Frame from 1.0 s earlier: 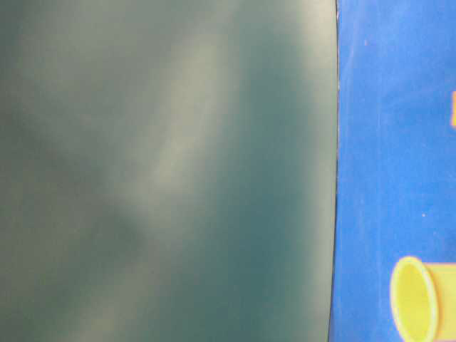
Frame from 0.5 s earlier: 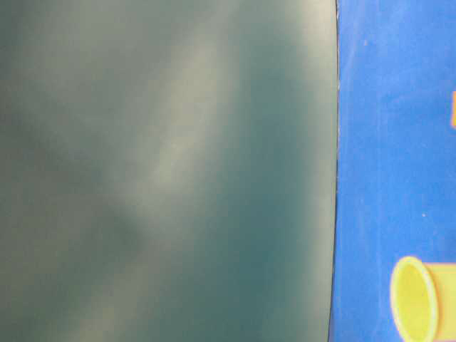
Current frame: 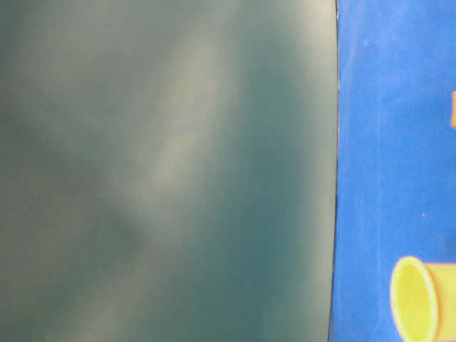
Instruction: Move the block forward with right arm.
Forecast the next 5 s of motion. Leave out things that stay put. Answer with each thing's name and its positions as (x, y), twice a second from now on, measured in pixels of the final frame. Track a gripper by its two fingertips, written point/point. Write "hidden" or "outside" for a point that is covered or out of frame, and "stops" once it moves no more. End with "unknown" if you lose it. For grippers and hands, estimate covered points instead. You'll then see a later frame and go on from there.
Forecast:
orange block: (455, 110) (455, 110) (455, 110) (455, 110) (455, 110) (455, 110) (455, 110) (453, 98) (379, 64) (299, 49) (244, 41)
black robot gripper: outside (200, 16)/(193, 20) (310, 56)/(298, 62) (387, 76)/(370, 86) (455, 90)/(435, 106) (455, 97)/(445, 112) (455, 103)/(455, 117) (455, 88)/(455, 104) (396, 60)/(373, 75) (314, 43)/(293, 60) (255, 31)/(237, 52)

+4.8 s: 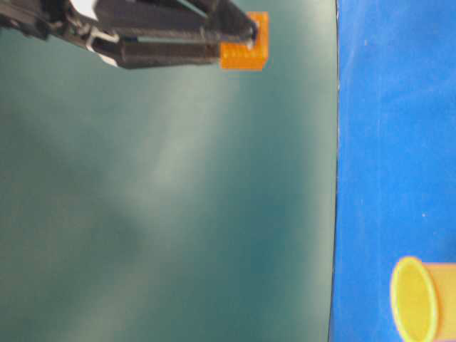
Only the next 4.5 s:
orange block: (244, 41) hidden hidden hidden hidden hidden hidden (185, 1) hidden hidden

